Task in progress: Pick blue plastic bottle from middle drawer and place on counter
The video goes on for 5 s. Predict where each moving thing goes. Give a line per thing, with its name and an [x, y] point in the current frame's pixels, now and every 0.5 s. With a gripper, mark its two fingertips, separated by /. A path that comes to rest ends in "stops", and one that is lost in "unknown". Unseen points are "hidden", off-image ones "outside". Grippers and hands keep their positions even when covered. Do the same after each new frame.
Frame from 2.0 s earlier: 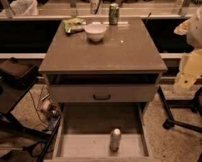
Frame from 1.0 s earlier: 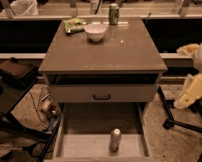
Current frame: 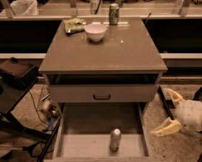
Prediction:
robot gripper: [151, 133]/[164, 90] [149, 137]/[163, 92] [147, 136]/[159, 93] [138, 135]/[151, 95] [130, 135]/[142, 97] [122, 143]/[131, 104] [114, 151]/[121, 112] [113, 153]/[118, 118] [111, 154]/[115, 123] [109, 146]/[110, 131] [109, 146]/[110, 131]

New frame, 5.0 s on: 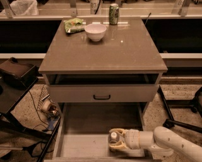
clear plastic water bottle: [114, 141] [115, 137] [119, 127] [127, 102] [134, 79] [133, 73] [133, 55] [135, 39] [138, 30] [141, 31] [143, 35]
robot gripper: [109, 146]/[110, 131] [110, 141]/[110, 126] [113, 131]/[115, 115] [120, 103]/[124, 87] [128, 78]/[133, 64] [127, 72]/[132, 58] [127, 52]/[133, 40] [128, 35]/[134, 26] [131, 26]/[136, 18] [135, 26]/[140, 19] [137, 30]/[141, 23]

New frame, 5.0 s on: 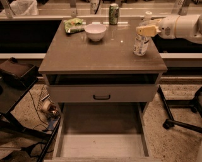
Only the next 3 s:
robot gripper: [137, 30]/[141, 23] [137, 30]/[141, 23] [136, 33]/[142, 23] [134, 36]/[143, 21] [134, 38]/[144, 20] [142, 22]/[151, 5] outside

